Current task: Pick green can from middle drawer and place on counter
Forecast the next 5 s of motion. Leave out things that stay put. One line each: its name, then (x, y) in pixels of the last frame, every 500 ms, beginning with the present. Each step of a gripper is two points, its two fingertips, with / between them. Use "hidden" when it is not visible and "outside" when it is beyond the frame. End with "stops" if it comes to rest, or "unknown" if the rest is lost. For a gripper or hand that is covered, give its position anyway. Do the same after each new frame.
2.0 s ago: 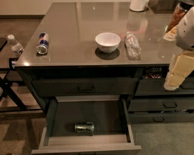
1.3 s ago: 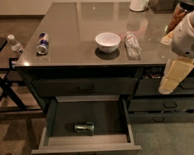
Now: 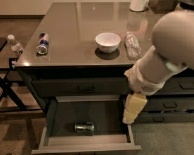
robot gripper: (127, 122)/(126, 74) (112, 129)/(112, 85) (104, 132)/(105, 90) (98, 135)/(101, 96) (87, 139)/(92, 104) (84, 139)/(89, 105) (83, 141)/(89, 107) (82, 140)/(89, 108) (82, 140)/(89, 109) (80, 140)/(87, 111) (79, 140)/(85, 112)

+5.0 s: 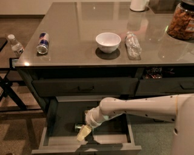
green can: (84, 127) (84, 127) (84, 127) (84, 127) (84, 127) (84, 128) (84, 128) (83, 127) (82, 124) (80, 121) (80, 120)
robot gripper: (79, 140)/(85, 112) (81, 138)/(88, 112) (82, 138)/(89, 112) (82, 138)/(88, 114) (83, 138)/(88, 115) (83, 137)/(87, 118) (83, 133)/(85, 121) (83, 132)/(85, 120) (81, 129)/(84, 118) (79, 127)/(82, 115) (79, 126)/(82, 114)

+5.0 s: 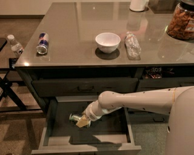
green can: (80, 120) (79, 116) (79, 112) (79, 106) (77, 98) (76, 93) (75, 86) (75, 74) (75, 68) (74, 59) (72, 49)
robot gripper: (79, 126)/(82, 114) (78, 122)/(81, 110) (78, 118)/(82, 105) (77, 113)/(81, 100) (75, 105)/(80, 91) (74, 101)/(80, 87) (72, 94)/(78, 80) (72, 82)/(78, 67) (72, 76)/(78, 61) (71, 66)/(78, 51) (69, 56)/(76, 42)

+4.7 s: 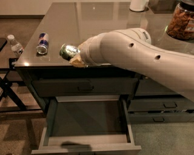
green can: (74, 55) (71, 45) (69, 40) (68, 38) (65, 34) (67, 37) (69, 40) (70, 42) (70, 44) stops
robot gripper: (71, 63)/(78, 48) (68, 52)/(75, 38) (66, 47)/(73, 34) (65, 44)/(71, 31) (62, 40)/(68, 28) (64, 43)/(70, 31) (66, 45)/(72, 34) (67, 48)/(73, 36) (68, 49)/(73, 38) stops

